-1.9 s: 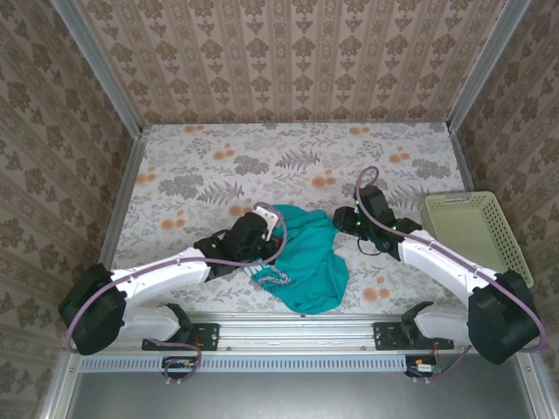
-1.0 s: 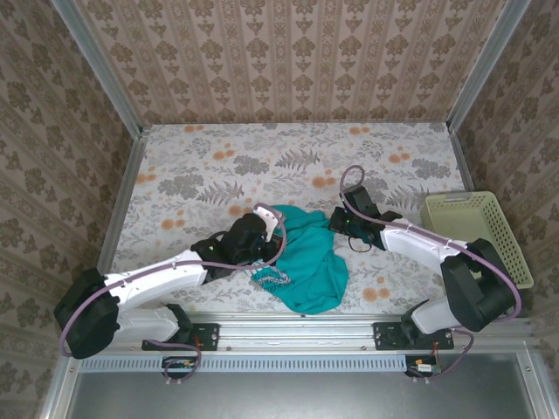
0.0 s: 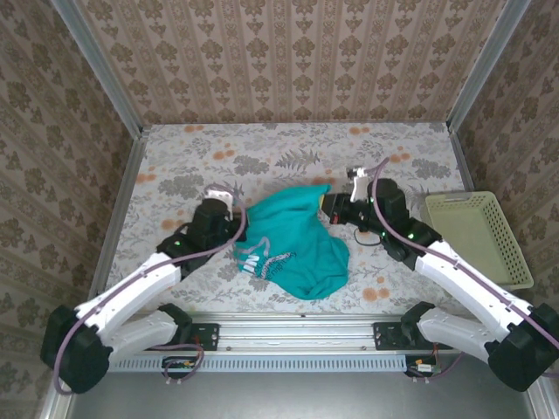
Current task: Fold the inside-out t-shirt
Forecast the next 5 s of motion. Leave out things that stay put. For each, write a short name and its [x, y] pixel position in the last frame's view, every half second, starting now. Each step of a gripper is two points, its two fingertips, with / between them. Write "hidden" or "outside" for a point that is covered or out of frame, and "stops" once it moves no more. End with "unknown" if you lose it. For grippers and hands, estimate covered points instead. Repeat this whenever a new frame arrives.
robot's left gripper: [245, 216]/[245, 216] [274, 252]/[274, 252] [284, 261]/[284, 261] [285, 256]/[285, 256] [286, 255]/[286, 255] [286, 255]/[286, 255] [286, 254]/[286, 254] [281, 248]/[281, 248] [270, 240]/[270, 240] [275, 238]/[275, 238] [276, 239]/[276, 239]
robot's right gripper: [320, 198]/[321, 198] [349, 242]/[350, 242] [340, 229]/[340, 229] [334, 230]/[344, 231] [332, 243]/[338, 244] [324, 232]/[332, 234] [321, 232]/[328, 234] [327, 229]/[328, 230] [343, 234]/[344, 234] [329, 246]/[339, 248] [324, 240]/[335, 242]

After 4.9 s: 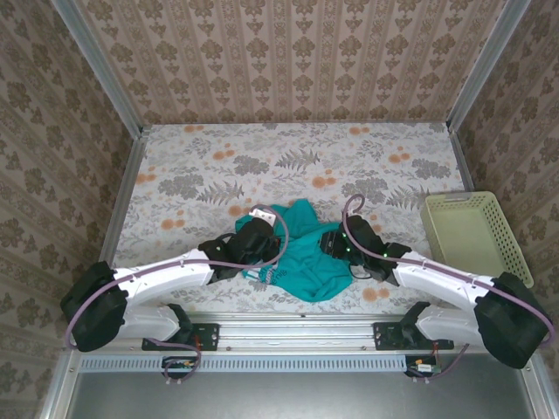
teal t-shirt: [298, 250] [298, 250] [299, 250] [300, 250] [303, 249] [304, 247] [290, 218] [260, 187] [259, 213] [267, 223] [268, 223]
robot's left gripper: [275, 239]/[275, 239] [276, 239]/[276, 239] [273, 233]/[273, 233] [277, 229]/[277, 229] [296, 230]/[303, 233] [234, 225]/[263, 225] [242, 185]/[242, 185] [213, 143]/[213, 143] [293, 231]/[310, 242] [229, 217]/[253, 215] [255, 218]/[256, 218]
robot's right gripper: [324, 239]/[335, 242] [327, 230]/[328, 230] [339, 228]/[339, 228] [350, 226]/[351, 226] [383, 220]/[383, 220] [387, 235]/[388, 235] [383, 194]/[383, 195] [359, 171]/[359, 171] [360, 204]/[380, 213] [300, 216]/[324, 215] [300, 214]/[301, 213]

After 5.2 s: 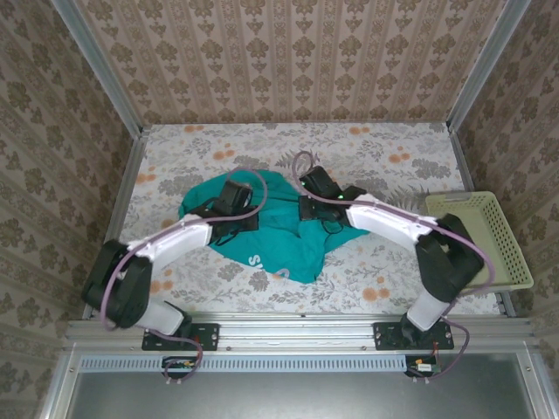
teal t-shirt: [268, 223] [275, 229] [283, 229] [281, 228] stops
robot's left gripper: [252, 218]/[252, 218] [244, 229]/[244, 229] [245, 220]/[246, 220] [245, 225]/[245, 225] [245, 225]/[245, 225] [246, 224]/[246, 224] [243, 218]/[243, 218] [249, 217]/[249, 217] [248, 221]/[248, 221] [251, 219]/[251, 219] [246, 224]/[256, 225]
robot's right gripper: [306, 207]/[307, 206] [319, 214]/[319, 214] [315, 198]/[315, 198] [295, 200]/[314, 196] [277, 224]/[289, 220] [281, 217]/[282, 217] [295, 216]/[296, 216] [281, 235]/[292, 233] [280, 219]/[282, 218] [287, 209]/[288, 209] [291, 206]/[292, 206]

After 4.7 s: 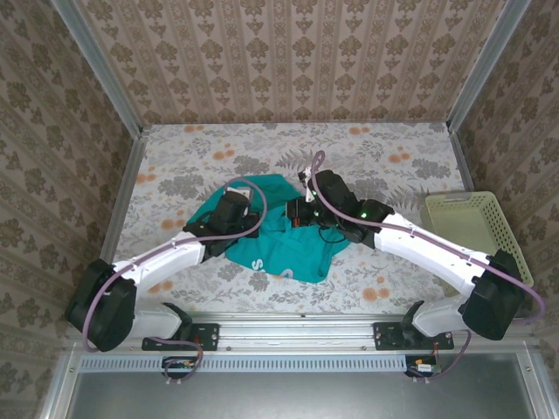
teal t-shirt: [277, 227] [277, 227] [277, 227] [277, 227] [277, 227] [277, 227] [288, 227] [298, 231] [300, 237] stops
robot's left gripper: [254, 218]/[254, 218] [262, 226]/[272, 228] [278, 227]/[282, 228] [279, 226]/[279, 226] [257, 232]/[257, 232] [252, 237]/[252, 237] [245, 222]/[245, 222] [236, 210]/[236, 210] [246, 216]/[249, 216] [275, 225]/[286, 225] [300, 224]/[312, 226]
robot's right gripper: [289, 207]/[289, 207] [286, 209]/[287, 209] [284, 215]/[284, 215] [291, 214]/[293, 214] [309, 230]/[327, 230] [298, 232]/[310, 233] [327, 205]/[328, 205] [337, 205]/[337, 205] [332, 209]/[333, 209] [351, 240]/[351, 240] [349, 238]/[350, 238]

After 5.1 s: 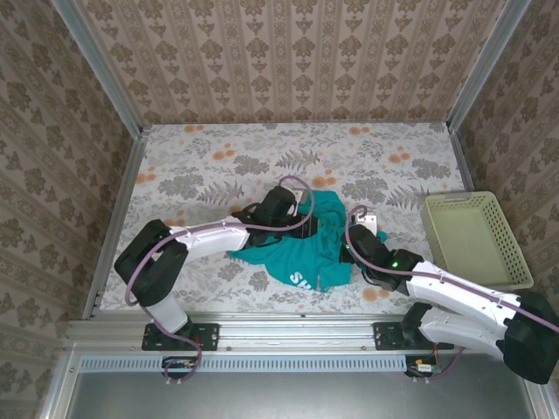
teal t-shirt: [301, 239] [301, 239] [301, 239] [301, 239] [301, 239] [301, 239] [308, 230] [301, 233] stops
robot's left gripper: [304, 223]/[315, 225] [315, 223]/[323, 224] [323, 227]/[324, 227] [315, 222]/[322, 224] [323, 226]/[333, 229] [311, 223]/[311, 223] [267, 194]/[267, 194] [258, 214]/[258, 214] [250, 208]/[250, 208] [258, 231]/[265, 234] [248, 229]/[267, 232]
robot's right gripper: [349, 238]/[350, 238] [350, 239]/[351, 239] [351, 239]/[352, 239] [352, 238]/[352, 238] [351, 239]/[352, 239] [356, 237]/[357, 237] [360, 206]/[360, 206] [341, 207]/[342, 207] [334, 217]/[334, 217] [328, 219]/[329, 219] [335, 223]/[336, 223]

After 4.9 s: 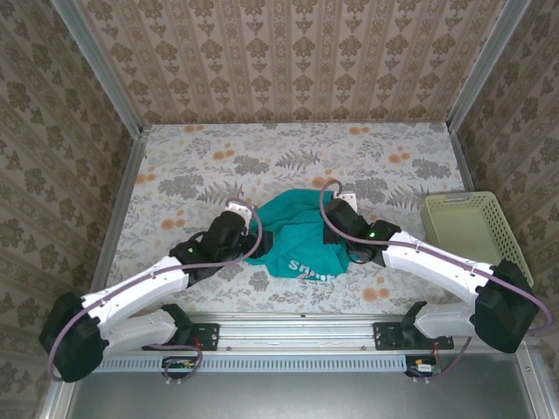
teal t-shirt: [297, 235] [297, 235] [297, 234] [292, 228] [294, 226] [297, 228] [295, 228] [289, 229] [281, 230] [277, 232] [274, 233]
robot's left gripper: [251, 230]/[270, 235] [259, 249]/[278, 255] [265, 241]/[265, 241] [211, 164]/[211, 164] [298, 244]/[302, 247] [229, 228]/[255, 229] [229, 246]/[240, 244] [218, 219]/[218, 219] [199, 228]/[201, 227] [198, 230]/[215, 226] [204, 234]/[223, 229]
robot's right gripper: [335, 222]/[335, 222] [335, 223]/[336, 223] [336, 220]/[337, 220] [323, 182]/[324, 182] [349, 231]/[352, 231] [327, 242]/[351, 239] [314, 249]/[318, 248] [362, 236]/[362, 236] [361, 244]/[370, 245] [341, 253]/[354, 253] [331, 253]/[344, 253]

